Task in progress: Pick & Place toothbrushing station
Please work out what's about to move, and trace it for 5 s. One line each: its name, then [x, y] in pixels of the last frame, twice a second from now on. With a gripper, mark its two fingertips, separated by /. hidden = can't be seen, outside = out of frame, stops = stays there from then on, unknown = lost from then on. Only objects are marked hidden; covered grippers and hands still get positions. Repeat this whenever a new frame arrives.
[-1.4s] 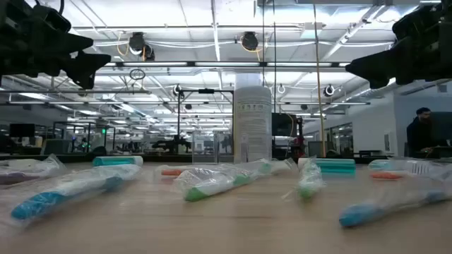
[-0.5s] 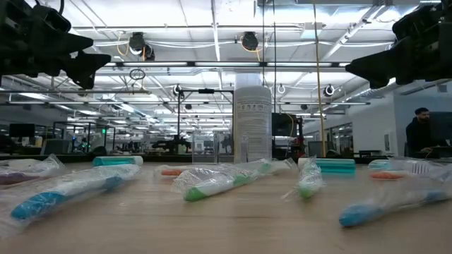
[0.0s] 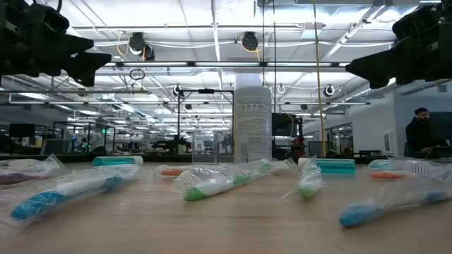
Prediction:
robot's left gripper: [111, 58]/[94, 45] [112, 52]/[94, 42] [111, 38]/[93, 18] [115, 38]/[102, 18] [125, 41]/[113, 19] [145, 79]/[143, 62] [71, 150]/[79, 140] [26, 161]/[44, 156] [10, 181]/[25, 183] outside outside
robot's right gripper: [354, 84]/[348, 87] [351, 65]/[347, 69] [345, 50]/[345, 54] [345, 38]/[345, 44] [321, 49]/[323, 53] [312, 72]/[314, 75] [310, 81]/[313, 83] [309, 83]/[312, 85] [310, 87]/[312, 89] stops

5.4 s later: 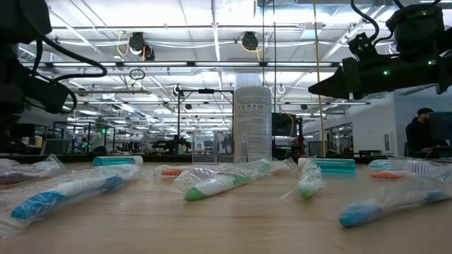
white toothbrush: [5, 164] [62, 127] [120, 91] [177, 54] [205, 105] [206, 129] [203, 132] stops
small teal mouthwash bottle: [117, 162] [117, 162] [117, 162] [117, 162] [117, 162] [117, 162] [117, 162] [117, 162] [117, 162] [124, 153] [131, 145]
clear plastic toothbrush holder: [220, 148] [220, 148] [220, 148] [220, 148] [220, 148] [214, 148] [210, 148] stops
robot's left gripper: outside outside [108, 102]/[109, 101] [186, 32]/[189, 31] [215, 79]/[217, 79] [215, 109]/[218, 109] [212, 109]/[219, 110] [192, 90]/[201, 92] [140, 132]/[146, 134] [131, 161]/[137, 165] [137, 164]/[140, 166]

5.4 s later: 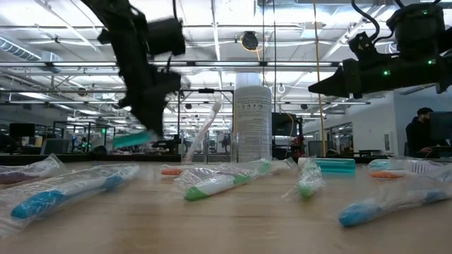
small teal mouthwash bottle: [136, 138] [210, 80] [225, 105] [227, 130] [227, 139] [226, 144] stops
robot's left gripper: [159, 135]/[163, 135] [234, 38]/[238, 34] [230, 85]/[237, 84] [228, 108]/[235, 107] [223, 117]/[231, 117] [222, 117]/[232, 117] [225, 79]/[234, 79] [183, 80]/[190, 80] [179, 82]/[186, 81] [178, 73]/[185, 71] [177, 73]/[185, 71]
robot's right gripper: [310, 88]/[312, 89] [310, 86]/[313, 87] [310, 87]/[313, 89] [310, 87]/[313, 89] [310, 88]/[313, 89] [310, 88]/[313, 89] [310, 89]/[313, 90] [311, 98]/[314, 98] [311, 94]/[312, 95] [370, 99]/[359, 107] outside

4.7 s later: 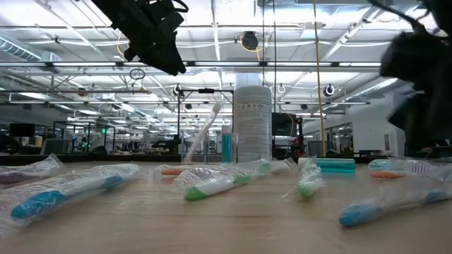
wrapped orange toothbrush: [417, 175] [425, 176] [422, 176] [419, 175] [419, 175] [371, 141] [297, 91] [259, 87] [251, 118] [250, 125] [254, 130]
wrapped blue toothbrush: [400, 204] [400, 204] [400, 204] [400, 204] [381, 208] [366, 210] stops
robot's right gripper: [432, 126]/[417, 140] outside outside outside outside [428, 144]/[428, 144] [292, 35]/[292, 35] [269, 74]/[269, 74] [263, 104]/[263, 104] [257, 105]/[257, 104] [257, 102]/[254, 95]

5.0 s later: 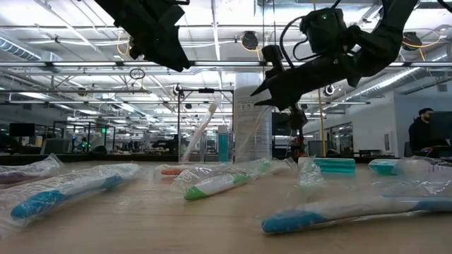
wrapped purple toothbrush: [25, 173] [25, 173] [25, 173] [25, 173] [24, 172] [20, 170] [30, 164] [86, 132] [142, 101] [189, 83] [197, 116]
robot's left gripper: [183, 70]/[189, 67] [183, 70]/[190, 66] [172, 75]/[176, 66] [52, 117]/[67, 111] [30, 160]/[50, 155] [10, 188]/[29, 186] [16, 188]/[27, 187] [78, 160]/[79, 160] [175, 53]/[175, 53] [189, 64]/[189, 64] [198, 95]/[199, 95]
robot's right gripper: [257, 102]/[254, 95] [246, 73]/[249, 69] [248, 92]/[250, 89] [248, 94]/[250, 90] stops

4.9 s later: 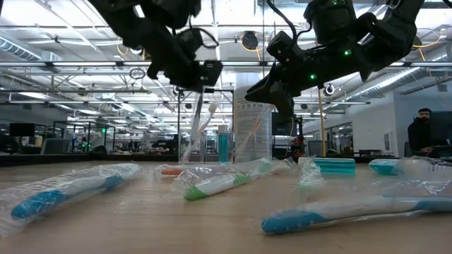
wrapped purple toothbrush: [198, 113] [193, 130] stops
robot's left gripper: [200, 89]/[202, 90] [198, 111]/[199, 111] [195, 113]/[196, 114] [198, 117]/[199, 117] [197, 117]/[198, 118] [192, 110]/[199, 112] [164, 73]/[171, 70] [126, 59]/[134, 59] [126, 61]/[134, 61] [126, 61]/[134, 61] [130, 59]/[138, 59]
robot's right gripper: [248, 97]/[250, 93] [248, 97]/[250, 93] [248, 97]/[250, 93] [248, 97]/[250, 93] [248, 97]/[250, 93] [248, 97]/[250, 93] [249, 97]/[251, 93] [244, 83]/[247, 80] [237, 78]/[239, 76] [247, 52]/[248, 52] [283, 97]/[285, 99]

